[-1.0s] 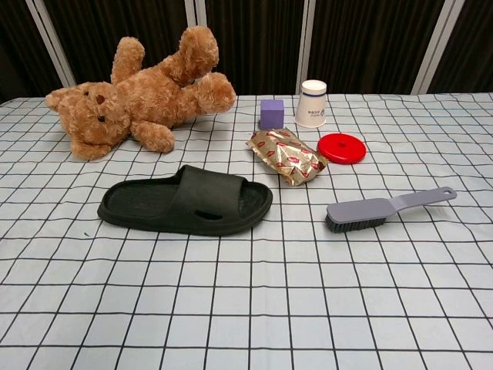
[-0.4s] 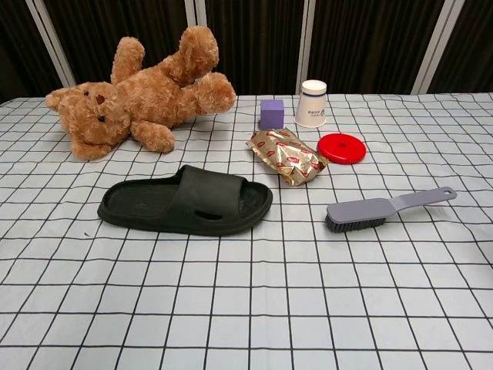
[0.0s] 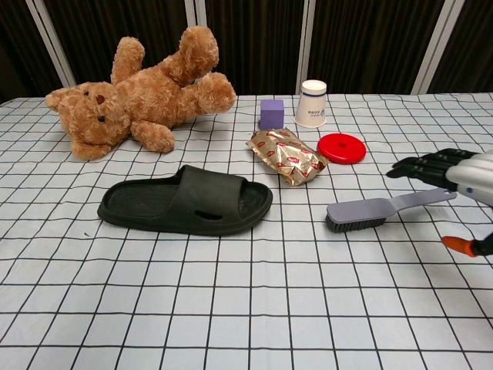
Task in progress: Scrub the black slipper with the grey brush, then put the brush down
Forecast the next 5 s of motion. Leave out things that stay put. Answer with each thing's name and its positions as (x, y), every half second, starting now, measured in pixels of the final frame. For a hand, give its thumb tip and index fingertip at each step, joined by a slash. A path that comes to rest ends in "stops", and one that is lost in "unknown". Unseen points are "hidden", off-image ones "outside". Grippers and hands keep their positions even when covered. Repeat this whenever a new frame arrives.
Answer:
grey brush: (384, 210) (384, 210) (384, 210) (387, 211) (385, 209) (366, 190) (313, 173) (235, 177) (207, 178) (226, 176) (259, 173)
left robot hand: outside outside outside outside outside (33, 257)/(67, 180) (87, 257)/(136, 189) (98, 263)/(141, 204) (98, 265)/(141, 210) stops
right robot hand: (442, 240)/(387, 175) (374, 231)/(330, 190) (357, 224)/(328, 200) (358, 224)/(337, 202) (353, 222)/(334, 199) (334, 204)/(314, 181) (278, 187)/(258, 163) (192, 188)/(176, 161) (164, 184)/(152, 158) (186, 180)/(177, 156) (222, 178)/(212, 156)

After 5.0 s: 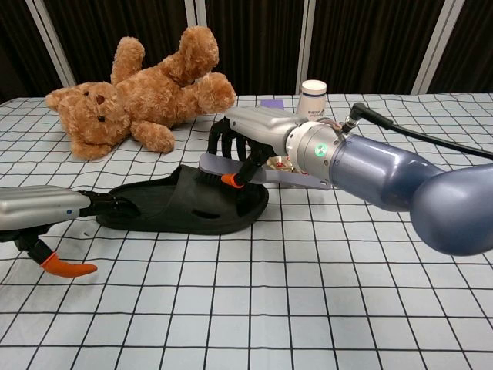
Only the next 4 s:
grey brush: (259, 173) (217, 183) (235, 184) (268, 174) (317, 168) (369, 198) (391, 217) (394, 214) (394, 214)
black slipper: (183, 202) (181, 201) (179, 199) (176, 197) stops
left robot hand: (96, 268)/(139, 214) (96, 269)/(139, 214) (92, 270)/(137, 214) (91, 271)/(135, 214) (74, 243)/(125, 153) (33, 237)/(91, 126) (11, 246)/(70, 137) (5, 244)/(59, 136) (0, 246)/(51, 139)
right robot hand: (222, 178)/(212, 156) (179, 192)/(168, 166) (197, 188)/(189, 161) (231, 175)/(224, 148) (279, 172)/(269, 143) (331, 211)/(315, 183) (352, 232)/(322, 199) (353, 224)/(306, 180) (355, 224)/(306, 177)

